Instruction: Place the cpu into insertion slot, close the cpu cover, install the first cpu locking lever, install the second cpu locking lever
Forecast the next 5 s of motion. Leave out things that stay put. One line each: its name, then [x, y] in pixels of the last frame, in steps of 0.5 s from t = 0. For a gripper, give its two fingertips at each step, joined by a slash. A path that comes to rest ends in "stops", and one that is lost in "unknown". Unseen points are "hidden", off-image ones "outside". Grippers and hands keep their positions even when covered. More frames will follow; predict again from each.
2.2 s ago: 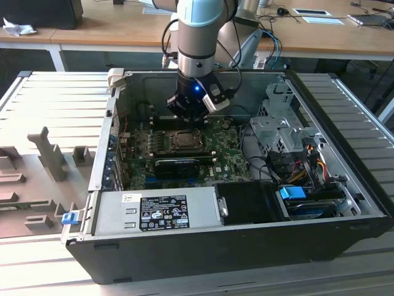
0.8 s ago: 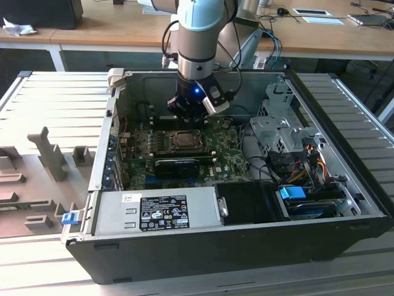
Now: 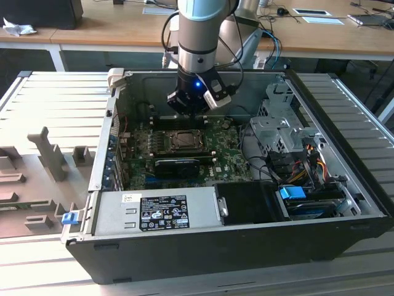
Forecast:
gripper: [193, 128]/[193, 128] [193, 129]/[193, 129] [193, 130]/[193, 130] [193, 128]/[193, 128] [194, 122]/[194, 122] [195, 129]/[195, 129] [196, 137]/[196, 137] [196, 142]/[196, 142] [196, 147]/[195, 147] [188, 148]/[187, 148] [182, 151]/[182, 151]

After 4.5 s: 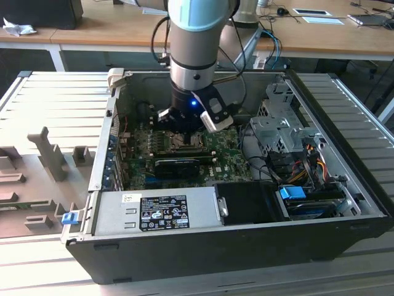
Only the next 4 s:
gripper: [188, 148]/[187, 148] [182, 151]/[182, 151] [180, 155]/[179, 155] [179, 158]/[179, 158] [174, 156]/[173, 156] [173, 156]/[173, 156] [173, 156]/[172, 156] [172, 156]/[172, 156] [172, 151]/[172, 151]

